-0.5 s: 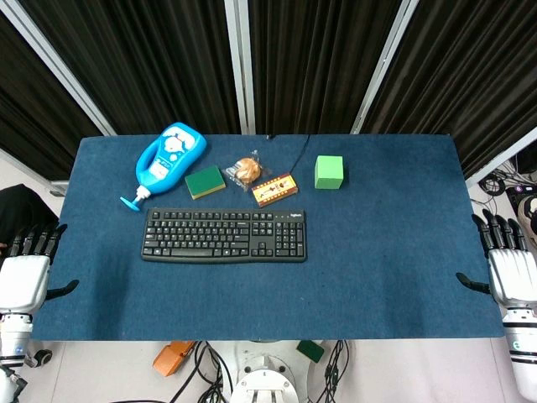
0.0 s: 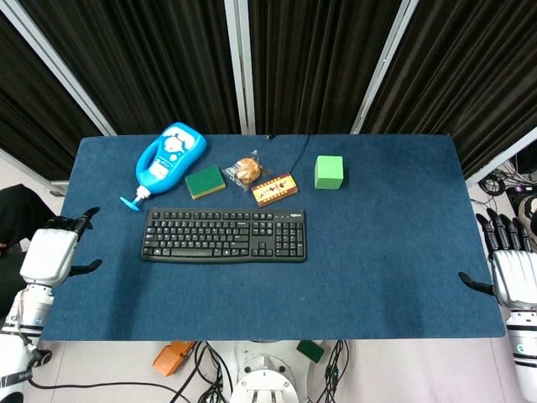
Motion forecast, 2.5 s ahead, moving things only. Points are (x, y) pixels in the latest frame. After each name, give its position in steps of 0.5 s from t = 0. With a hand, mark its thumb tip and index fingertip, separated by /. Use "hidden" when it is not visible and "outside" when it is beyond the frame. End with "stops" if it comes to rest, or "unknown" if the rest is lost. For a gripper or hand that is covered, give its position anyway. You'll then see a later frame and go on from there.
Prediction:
left robot hand: (101, 262)/(98, 209) (147, 247)/(157, 217) (166, 249)/(179, 227) (172, 253)/(187, 235) (166, 250)/(182, 226) (121, 249)/(119, 206)
right robot hand: (460, 274)/(478, 215) (463, 277)/(483, 218) (465, 279)/(485, 220) (465, 280)/(485, 221) (467, 280)/(488, 222) (471, 280)/(494, 222)

